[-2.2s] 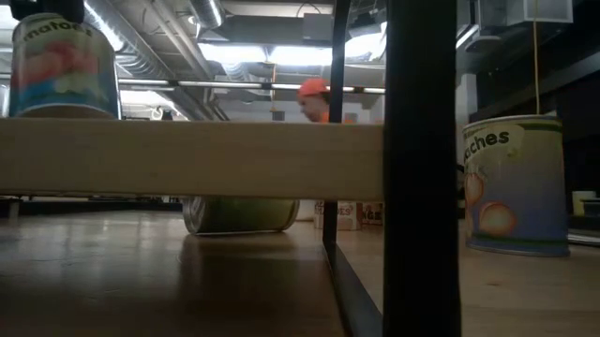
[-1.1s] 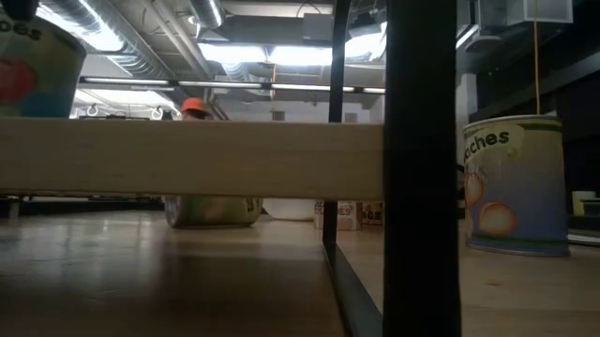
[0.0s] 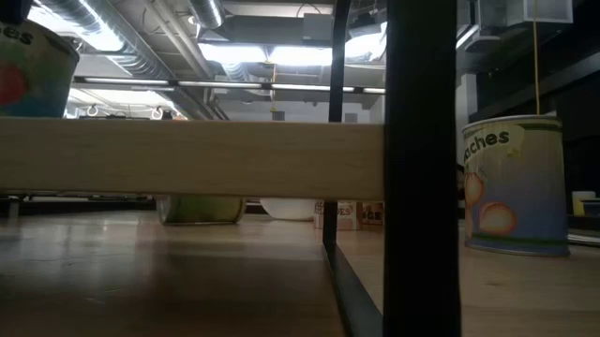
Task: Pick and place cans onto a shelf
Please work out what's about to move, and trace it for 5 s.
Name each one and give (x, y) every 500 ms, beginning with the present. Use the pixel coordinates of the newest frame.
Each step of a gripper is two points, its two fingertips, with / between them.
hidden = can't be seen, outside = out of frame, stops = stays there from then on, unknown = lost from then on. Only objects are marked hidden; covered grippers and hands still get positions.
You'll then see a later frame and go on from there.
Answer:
large tomatoes can: (15, 82) (14, 91) (14, 92) (16, 92) (19, 93) (29, 93) (22, 91) (9, 88) stops
green pears can: (201, 202) (213, 203) (227, 203) (233, 203) (232, 203) (217, 203) (205, 202) (201, 202) (207, 203) (218, 203) (232, 203)
robot's left gripper: (6, 32)/(4, 31) (9, 34)/(1, 29) (19, 37)/(11, 31) (50, 48)/(47, 44) (56, 52)/(58, 49) (43, 46)/(43, 45) outside outside outside outside outside

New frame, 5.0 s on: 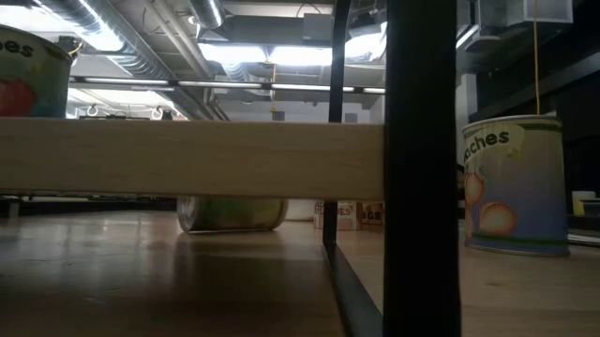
green pears can: (232, 203) (226, 203) (220, 203) (215, 203) (203, 202) (203, 202) (210, 202) (220, 203) (230, 203) (229, 203) (219, 203)
robot's left gripper: outside (265, 82)/(260, 81) (282, 121)/(279, 119) (295, 114)/(292, 113) (295, 114)/(292, 113) (294, 114)/(292, 113) (294, 114)/(292, 113) (295, 114)/(292, 112) (294, 109)/(291, 108) stops
robot's right gripper: outside outside (464, 97)/(452, 104) (427, 135)/(419, 138) (418, 138)/(410, 142) (432, 170)/(409, 169) (418, 192)/(404, 184) (410, 180)/(408, 179) (387, 134)/(385, 134) (391, 88)/(390, 87) (420, 68)/(420, 68)

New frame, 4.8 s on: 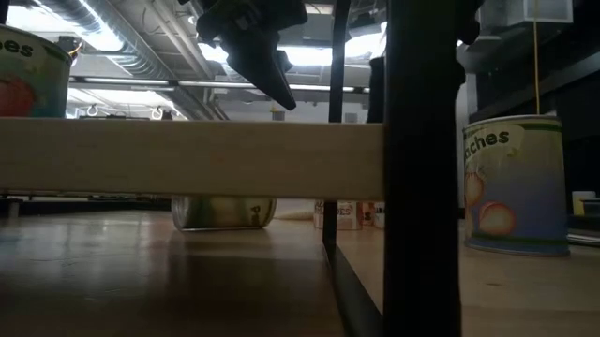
green pears can: (224, 203) (211, 202) (202, 202) (207, 202) (218, 203) (230, 203) (232, 203) (222, 203) (216, 203) (213, 203) (211, 202)
robot's left gripper: (294, 109)/(291, 107) (294, 109)/(292, 107) (298, 107)/(295, 105) (298, 107)/(295, 105) (298, 107)/(295, 105) (329, 81)/(329, 78) (368, 24)/(369, 19) (368, 24)/(369, 20) (368, 25)/(369, 20) (365, 30)/(366, 26) (364, 33)/(364, 29)
robot's right gripper: (411, 79)/(410, 78) (451, 55)/(451, 54) (473, 78)/(474, 78) (482, 138)/(481, 138) (486, 139)/(484, 139) (487, 139)/(484, 139) (477, 93)/(475, 96) (439, 55)/(431, 69) (434, 135)/(420, 141) (420, 183)/(406, 181) (418, 207)/(404, 202)

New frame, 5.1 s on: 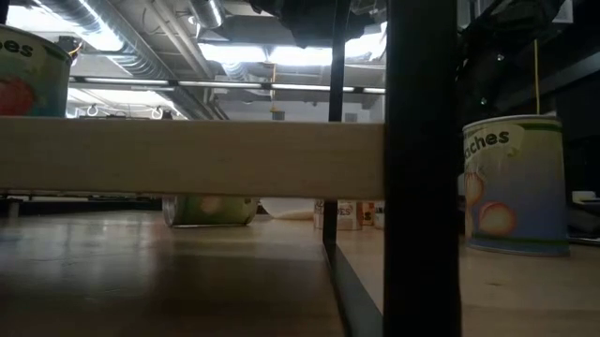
green pears can: (210, 202) (221, 203) (229, 203) (227, 203) (219, 203) (210, 202) (207, 202) (206, 202) (212, 202) (223, 203) (228, 203)
oranges can: hidden hidden (390, 129) (386, 110) (380, 79) (373, 47) (370, 35) (370, 36) (366, 41) (334, 39) (253, 2)
robot's left gripper: (364, 33)/(364, 29) (364, 33)/(364, 29) (367, 23)/(367, 19) (373, 6)/(373, 1) (373, 8)/outside (372, 1)/outside (369, 4)/outside (367, 4)/(367, 3) (365, 12)/(365, 12) (352, 7)/(352, 6) outside
robot's right gripper: (417, 207)/(404, 203) (410, 202)/(407, 201) (410, 150)/(407, 151) (384, 71)/(382, 73) (391, 43)/(388, 45) (387, 13)/(384, 15) (380, 3)/(376, 5) (378, 2)/(373, 5) outside/(373, 5) outside outside

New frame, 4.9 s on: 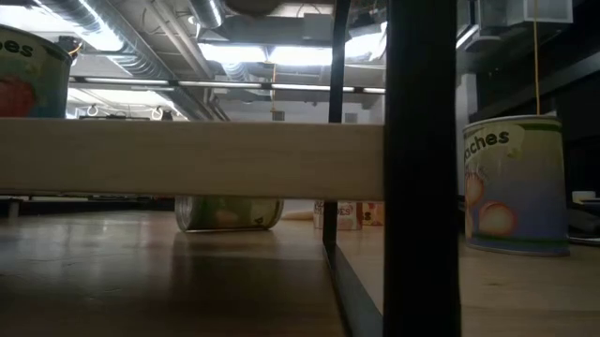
green pears can: (229, 203) (224, 203) (215, 203) (207, 202) (209, 202) (212, 202) (220, 203) (228, 203) (225, 203) (218, 203) (213, 202)
robot's left gripper: outside outside outside outside outside outside outside outside outside outside (290, 38)/(290, 35)

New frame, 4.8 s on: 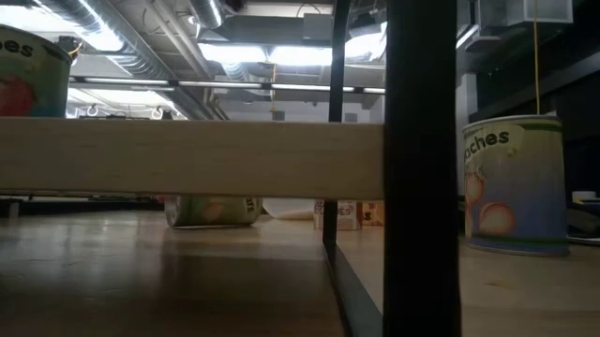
small cream-labelled can: (337, 206) (337, 206) (337, 206) (337, 206) (337, 206) (339, 206) (343, 205) (334, 186) (295, 92) (263, 16) hidden
robot's left gripper: (245, 14)/(242, 11) (315, 66)/(316, 62) (345, 124)/(343, 123) (345, 171)/(342, 174) (343, 177)/(341, 179) (344, 177)/(342, 178) (343, 194)/(342, 196) (345, 193)/(345, 193) (338, 103)/(338, 103) outside outside

